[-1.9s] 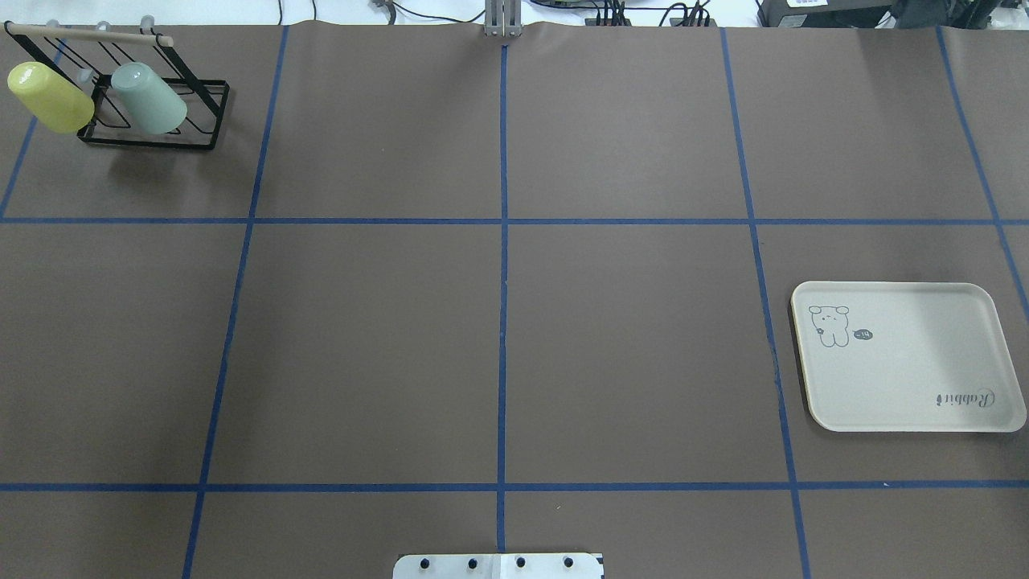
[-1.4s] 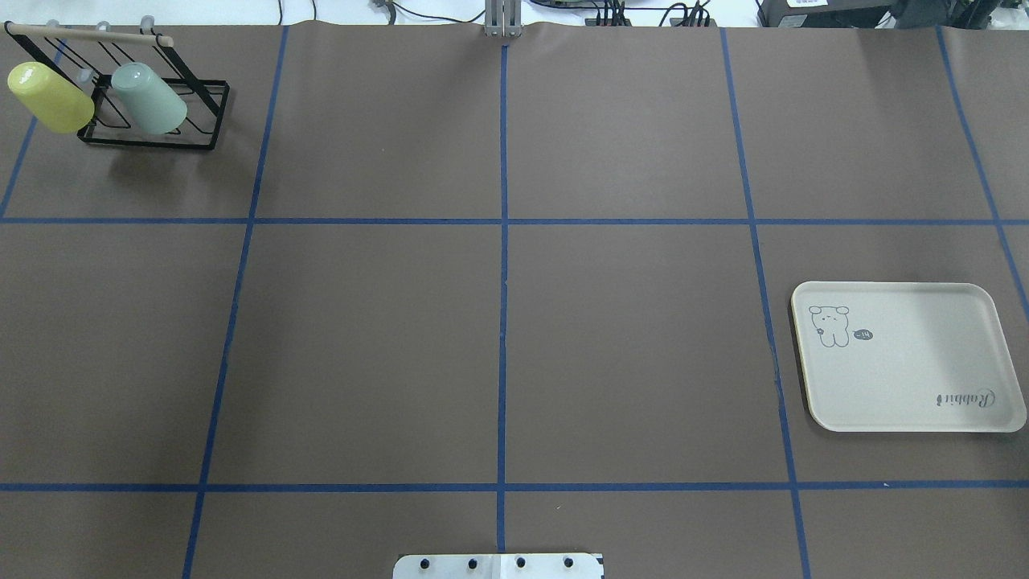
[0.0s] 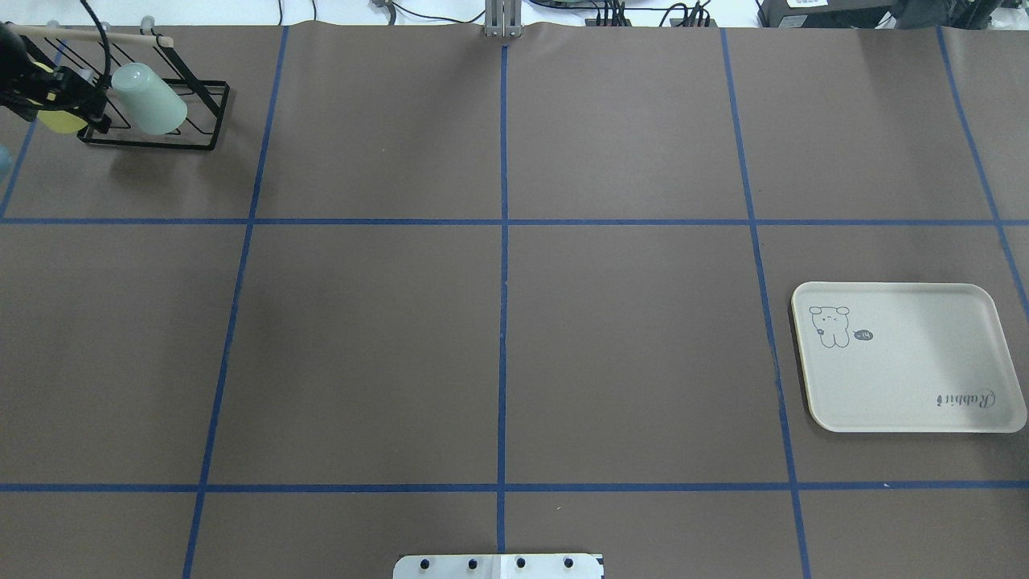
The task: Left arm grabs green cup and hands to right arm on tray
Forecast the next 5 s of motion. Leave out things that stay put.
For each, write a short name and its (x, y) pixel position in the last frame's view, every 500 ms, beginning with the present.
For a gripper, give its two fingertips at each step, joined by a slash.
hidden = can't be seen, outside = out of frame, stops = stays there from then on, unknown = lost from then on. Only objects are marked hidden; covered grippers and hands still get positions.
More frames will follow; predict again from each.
pale green cup: (150, 98) (150, 98) (150, 98) (150, 98) (149, 98) (147, 97) (145, 93) (143, 79) (122, 70) (101, 61) (106, 84)
robot's left gripper: (37, 117)/(103, 129) (94, 111)/(156, 121) (109, 104)/(168, 113) (115, 102)/(173, 110) (120, 92)/(178, 101) (116, 90)/(173, 99) (126, 88)/(167, 95) (121, 69)/(164, 75) (101, 68)/(145, 74) (70, 51)/(119, 56) (60, 76)/(111, 78)
robot's right gripper: outside outside outside outside outside outside outside outside outside outside (960, 261)/(1016, 254)

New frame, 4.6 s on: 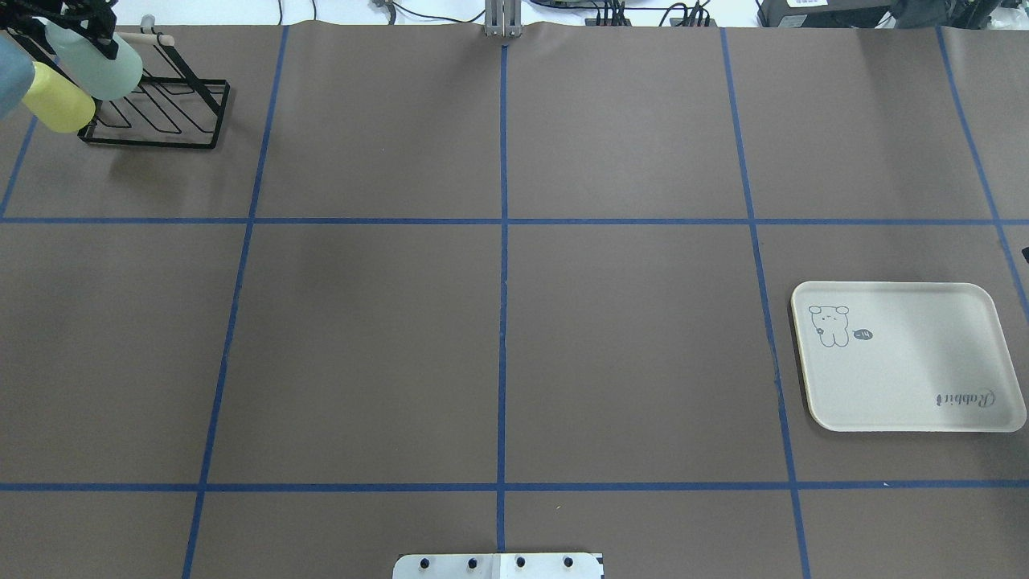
pale green cup: (95, 58) (111, 95) (132, 128) (209, 120) (287, 112) (367, 92) (395, 87) (410, 113) (425, 149) stops
robot's left gripper: (62, 50)/(113, 54) (61, 89)/(111, 90) (97, 127)/(144, 116) (186, 152)/(229, 121) (257, 128)/(296, 82) (344, 115)/(371, 60) (382, 118)/(388, 51) (404, 157)/(396, 86) (425, 200)/(414, 126) (417, 191)/(395, 112) (425, 200)/(402, 121)
robot's right gripper: (1027, 258)/outside (925, 267)/(982, 262) (867, 274)/(921, 274) (787, 258)/(840, 264) (706, 243)/(757, 261) (660, 233)/(707, 260) (616, 213)/(660, 252) (582, 189)/(618, 243) (561, 172)/(581, 243) (556, 196)/(565, 270) (546, 183)/(550, 262)

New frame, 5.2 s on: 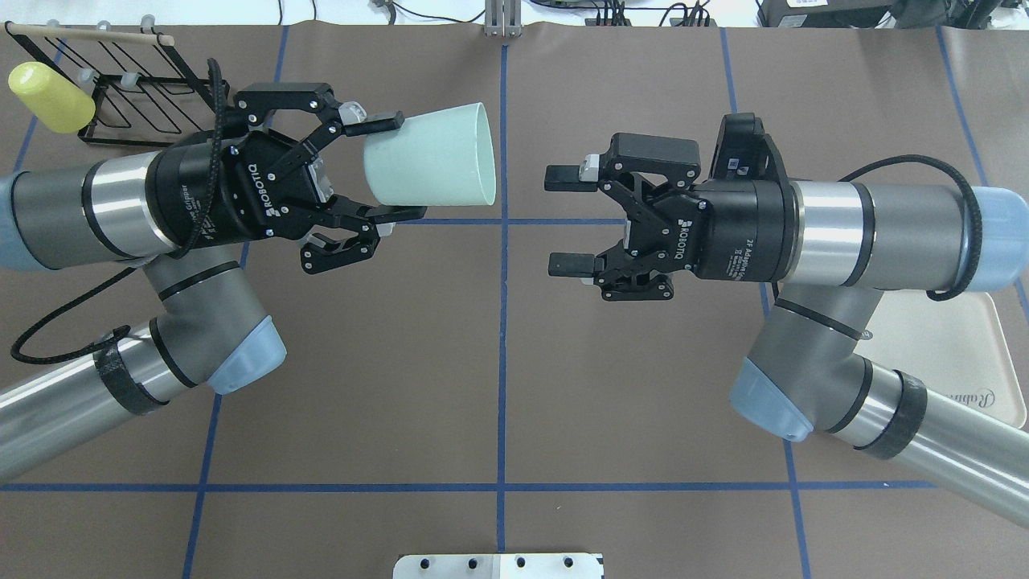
pale green cup: (431, 158) (453, 172) (459, 181) (469, 187) (476, 187) (477, 188) (484, 191) (516, 199) (618, 234) (737, 225) (826, 246)
robot's left gripper: (431, 205)/(409, 126) (446, 214)/(427, 135) (454, 224)/(436, 146) (466, 230)/(449, 151) (470, 229)/(452, 150) (470, 229)/(453, 151) (458, 246)/(432, 135) (435, 239)/(406, 131) (385, 195)/(369, 102) (217, 86)/(221, 5) (42, 68)/(59, 19)
robot's right gripper: (534, 181)/(539, 259) (515, 191)/(521, 264) (513, 191)/(518, 263) (510, 194)/(516, 261) (506, 201)/(510, 253) (503, 217)/(505, 237) (508, 227)/(508, 230) (535, 234)/(535, 237) (641, 263)/(642, 265) (761, 245)/(761, 246) (870, 264)/(870, 265)

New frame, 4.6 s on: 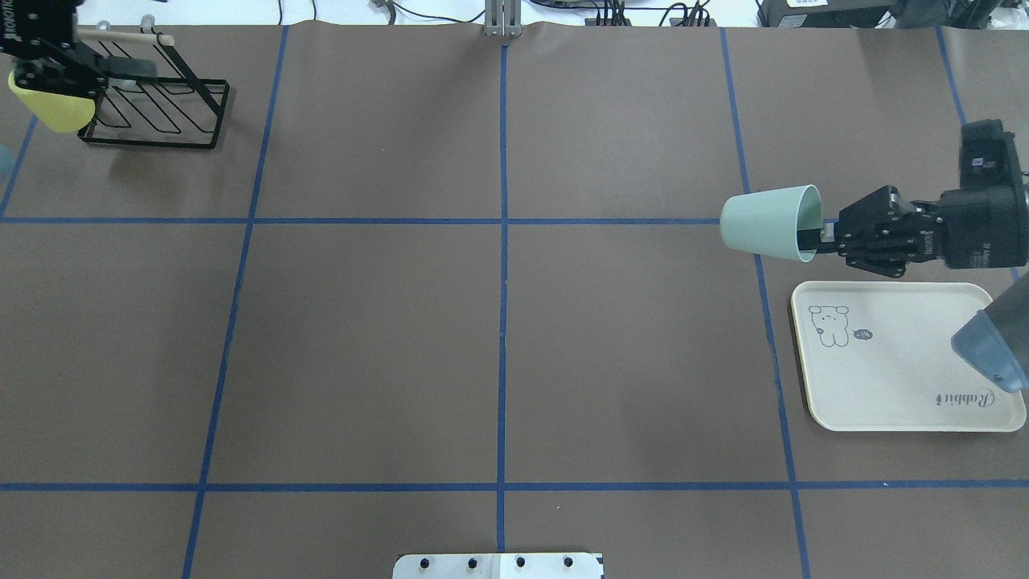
pale green cup: (772, 222) (848, 256) (902, 287) (916, 311) (931, 335) (936, 350) stops
robot's left gripper: (153, 68)/outside (12, 71)/(36, 32) outside outside outside outside outside outside outside outside outside
robot's right gripper: (795, 243)/(795, 245) (890, 276)/(891, 277) (936, 294)/(937, 294) (956, 328)/(958, 329) (961, 347)/(963, 347) (966, 359)/(967, 359) (964, 362)/(968, 363) (951, 340)/(999, 350) (1011, 281)/outside outside outside

